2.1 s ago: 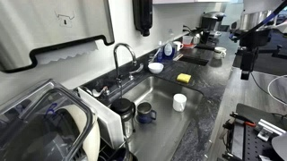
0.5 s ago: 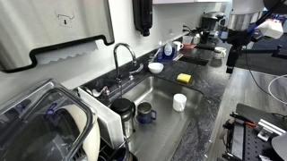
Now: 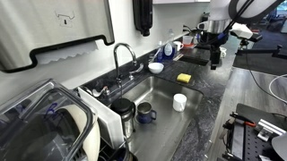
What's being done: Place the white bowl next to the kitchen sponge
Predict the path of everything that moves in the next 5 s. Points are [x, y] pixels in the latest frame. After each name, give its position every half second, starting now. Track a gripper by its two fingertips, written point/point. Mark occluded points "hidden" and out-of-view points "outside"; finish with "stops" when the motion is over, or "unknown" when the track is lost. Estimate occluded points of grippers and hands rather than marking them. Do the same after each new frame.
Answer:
gripper: [211, 60]/[213, 69] [202, 57]/[209, 64] [202, 56]/[209, 63] [191, 59]/[200, 64] [173, 59]/[184, 63] [170, 59]/[181, 63] [159, 56]/[170, 63] [159, 56]/[169, 64] [161, 56]/[170, 64] [163, 60]/[172, 68] [165, 65]/[174, 73]

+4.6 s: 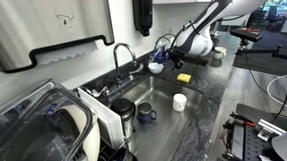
white bowl: [156, 68] [156, 68] [156, 68] [156, 68] [154, 68] [153, 67] [153, 64] [165, 63] [176, 61] [183, 63] [189, 64]
gripper: [163, 61]/[172, 69] [166, 65]/[174, 73] [163, 62]/[170, 70] [161, 65]/[170, 73] [156, 66]/[162, 72] [156, 69]/[158, 71] [157, 68]/[158, 69] [167, 69]/[168, 70] [182, 63]/[182, 63] [191, 61]/[192, 62] [193, 66]/[194, 67]

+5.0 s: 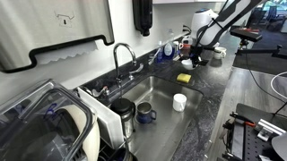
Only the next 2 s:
gripper: [193, 66]/[194, 67] [193, 69]/[194, 70] [191, 68]/[193, 70] [187, 62]/[192, 68] [179, 55]/[184, 62]

